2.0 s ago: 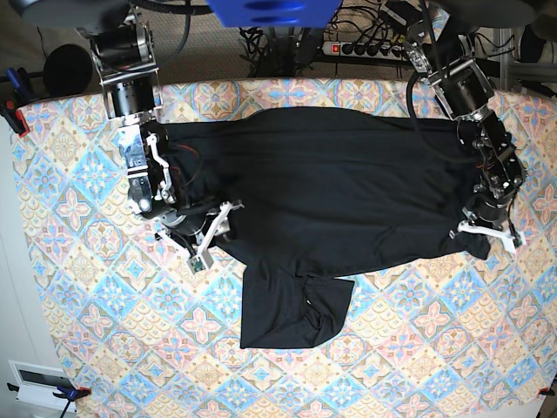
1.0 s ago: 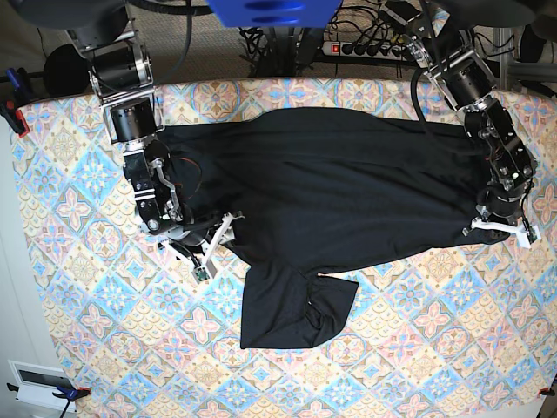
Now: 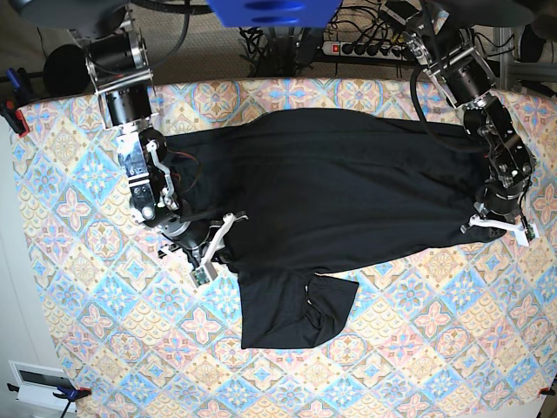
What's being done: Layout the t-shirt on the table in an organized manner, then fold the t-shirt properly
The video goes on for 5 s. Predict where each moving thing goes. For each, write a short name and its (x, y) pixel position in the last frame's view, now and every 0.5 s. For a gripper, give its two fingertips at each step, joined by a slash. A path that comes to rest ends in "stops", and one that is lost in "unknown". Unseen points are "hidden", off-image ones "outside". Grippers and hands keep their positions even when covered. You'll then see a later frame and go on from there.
black t-shirt: (328, 200) (329, 193) (327, 185) (324, 181) (321, 180) stops
robot's left gripper: (491, 234)/(490, 235) (500, 225)/(498, 226) (502, 215)/(501, 216) (513, 188)/(511, 189) (503, 175)/(501, 175) (504, 154)/(487, 163) (521, 178)/(504, 191) (509, 172)/(495, 186) (497, 194)/(482, 207) (521, 172)/(508, 187) (526, 182)/(512, 196)
robot's right gripper: (230, 252)/(229, 252) (222, 238)/(220, 238) (217, 219)/(216, 220) (203, 192)/(201, 193) (203, 180)/(201, 180) (203, 175)/(195, 178) (204, 180)/(195, 183) (204, 194)/(192, 198) stops

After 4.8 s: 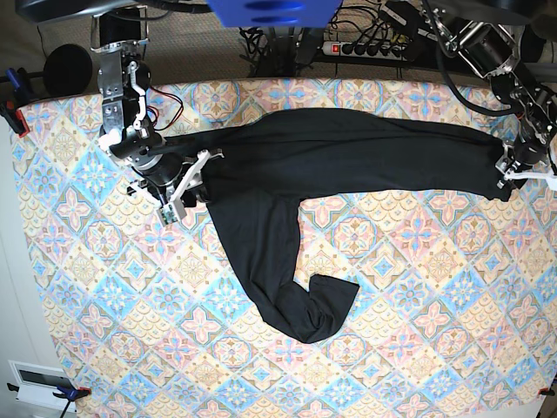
black t-shirt: (318, 178) (318, 178) (318, 178) (318, 178) (318, 178) (318, 178) (318, 178) (320, 175) (323, 171) stops
robot's left gripper: (520, 175)/(506, 189) (535, 199)/(520, 212) (520, 182)/(506, 194) (515, 188)/(509, 192) (512, 186)/(506, 191) (512, 185)/(506, 190) (511, 186)/(506, 191) (512, 187)/(506, 192) (512, 187)/(506, 192) (504, 193)/(498, 197) (505, 193)/(499, 198)
robot's right gripper: (206, 193)/(194, 197) (211, 192)/(199, 197) (209, 218)/(197, 222) (204, 244)/(193, 247) (257, 252)/(237, 259) (248, 260)/(227, 265) (244, 246)/(223, 250) (269, 230)/(267, 231) (281, 223)/(280, 224) (302, 176)/(300, 177) (324, 133)/(323, 134)

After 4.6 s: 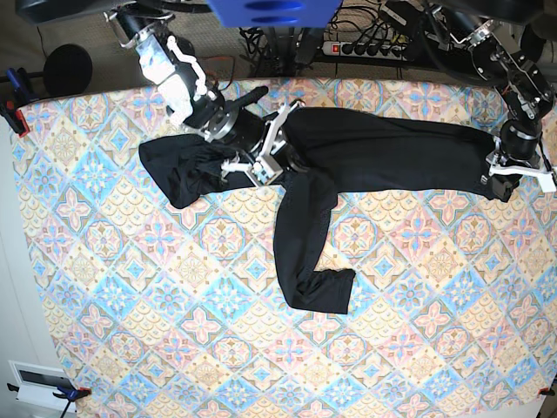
black t-shirt: (325, 168) (325, 168) (325, 167) (326, 167) (326, 167) (326, 167) (328, 164) (333, 161) (335, 160) (334, 160) (331, 158)
robot's left gripper: (505, 193)/(499, 197) (495, 196)/(489, 201) (441, 245)/(433, 248) (359, 262)/(345, 270) (334, 270)/(317, 282) (309, 275)/(309, 276) (353, 288)/(353, 288) (422, 252)/(421, 253) (451, 232)/(450, 233) (452, 216)/(451, 217) (466, 194)/(465, 195)
robot's right gripper: (302, 164)/(301, 165) (326, 129)/(322, 132) (301, 152)/(289, 162) (289, 169)/(276, 179) (289, 170)/(276, 180) (280, 177)/(267, 186) stops

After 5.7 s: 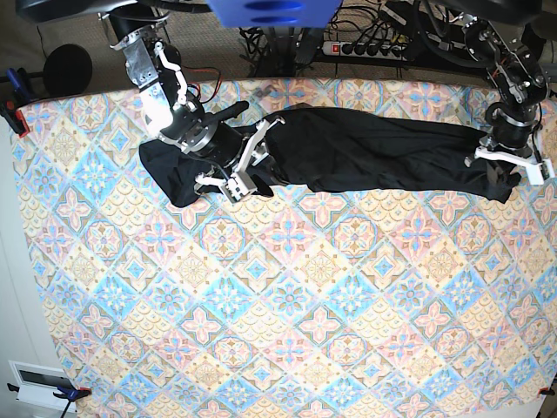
black t-shirt: (327, 156) (327, 156) (327, 156) (327, 156) (327, 156) (327, 156) (327, 156) (330, 157) (340, 158) (352, 158) (345, 158)
robot's left gripper: (496, 184)/(495, 184) (508, 173)/(507, 173) (504, 163)/(495, 169) (536, 171)/(519, 180) (518, 169)/(501, 175) (511, 158)/(494, 163) (489, 156)/(472, 162) (473, 165)/(471, 165) (523, 173)/(521, 174) (511, 185)/(509, 186) (435, 159)/(433, 159)
robot's right gripper: (281, 178)/(268, 187) (281, 178)/(268, 187) (281, 177)/(268, 187) (281, 175)/(268, 185) (282, 175)/(269, 185) (282, 176)/(269, 185) (282, 175)/(269, 185) (282, 177)/(269, 186) (281, 176)/(268, 186) (281, 178)/(268, 187) (270, 185)/(256, 194)

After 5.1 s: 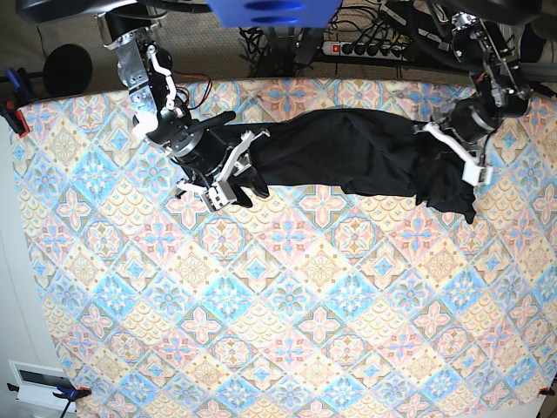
robot's left gripper: (427, 157)/(424, 157) (386, 150)/(383, 150) (411, 157)/(392, 154) (459, 193)/(441, 194) (430, 185)/(412, 186) (433, 208)/(416, 212) (406, 211)/(396, 212) (451, 206)/(433, 217) (404, 216)/(398, 218) (386, 237)/(385, 237) (349, 189)/(348, 188)
robot's right gripper: (264, 189)/(251, 197) (265, 189)/(252, 197) (265, 189)/(252, 198) (265, 190)/(252, 198) (243, 177)/(230, 184) (241, 186)/(227, 193) stops

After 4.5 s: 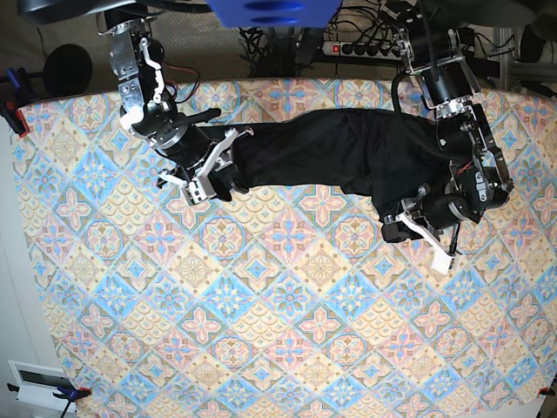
black t-shirt: (340, 159) (338, 157) (336, 156) (336, 156) (336, 156) (339, 156) (335, 157) (324, 160) (283, 176) (283, 177) (300, 174)
robot's left gripper: (386, 237)/(385, 237) (349, 189)/(348, 188) (377, 206)/(357, 199) (440, 211)/(422, 213) (440, 208)/(422, 211) (440, 209)/(422, 211) (440, 213)/(422, 215) (442, 215)/(425, 217) (441, 185)/(422, 189) (411, 170)/(395, 177) (395, 167)/(378, 172)
robot's right gripper: (243, 185)/(229, 192) (241, 185)/(227, 192) (242, 185)/(228, 192) (207, 181)/(181, 190) (202, 156)/(179, 161) (209, 146)/(187, 153) (245, 142)/(225, 148) (216, 166)/(213, 166) (157, 199)/(154, 199) (223, 211)/(220, 213) (288, 196)/(285, 197)

